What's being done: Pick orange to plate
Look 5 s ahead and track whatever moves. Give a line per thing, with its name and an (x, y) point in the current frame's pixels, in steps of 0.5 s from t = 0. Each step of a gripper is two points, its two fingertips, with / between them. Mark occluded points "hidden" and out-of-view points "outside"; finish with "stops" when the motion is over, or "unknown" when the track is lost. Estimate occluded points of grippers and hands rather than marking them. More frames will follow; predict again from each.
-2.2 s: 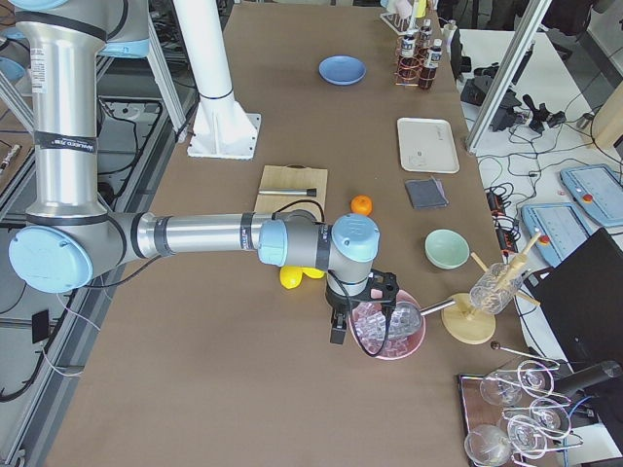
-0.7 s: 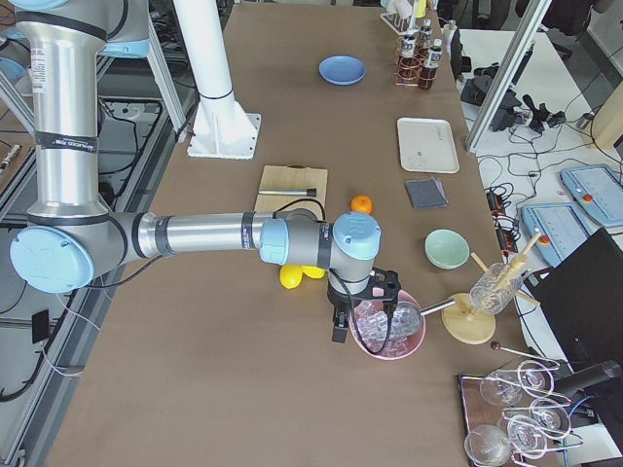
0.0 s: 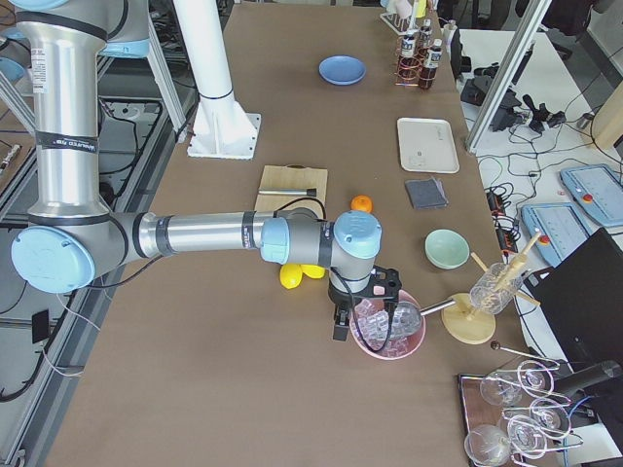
blue plate: (342, 70) (342, 70) (342, 70) (342, 70) (342, 70) (342, 72) (348, 82) (357, 94) (359, 109) (351, 127) (347, 137)
robot's left gripper: outside outside (365, 6)/(361, 11) (353, 37)/(351, 43) (347, 56)/(345, 61) (344, 62)/(343, 65) (344, 64)/(344, 64) (356, 69)/(356, 69) (356, 103)/(356, 104) (345, 121)/(346, 121) (355, 99)/(356, 103)
robot's right gripper: (342, 301)/(339, 335) (360, 289)/(365, 321) (376, 254)/(379, 283) (375, 215)/(376, 243) (373, 209)/(375, 236) (374, 209)/(375, 236) (374, 209)/(375, 236) (373, 209)/(374, 236) (372, 210)/(374, 237) (371, 211)/(373, 237) (373, 199)/(374, 224)

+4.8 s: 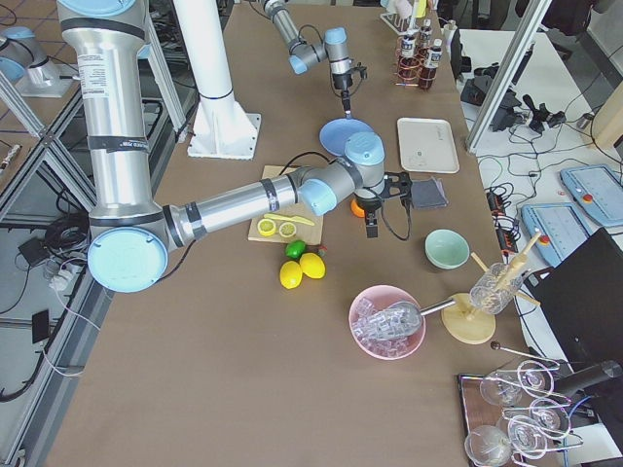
orange fruit: (361, 205) (361, 205) (361, 205) (361, 205) (361, 205) (361, 205) (361, 205) (361, 201) (362, 184) (363, 167) (359, 147)
robot's left gripper: (347, 117)/(347, 119) (367, 63)/(366, 69) (379, 6)/(374, 13) outside outside stops
robot's right gripper: (372, 207)/(373, 233) (373, 189)/(373, 212) (366, 187)/(366, 207) (362, 192)/(363, 211) (361, 195)/(362, 214) (361, 191)/(362, 210) (361, 190)/(362, 209) (361, 190)/(362, 209) (360, 192)/(361, 210) (364, 179)/(364, 191) (363, 134)/(360, 145)

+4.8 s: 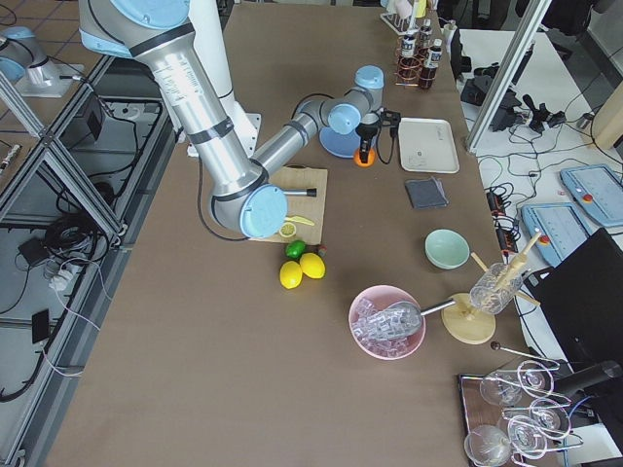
orange fruit: (364, 157) (353, 133) stops
robot's right gripper: (366, 150)/(364, 162) (357, 128)/(353, 137) (351, 127)/(347, 136) (351, 130)/(347, 139) (352, 128)/(347, 140) (372, 113)/(366, 130) (399, 148)/(399, 168) (401, 234)/(409, 261) (371, 310)/(381, 346) (346, 334)/(351, 373) (346, 331)/(350, 369)

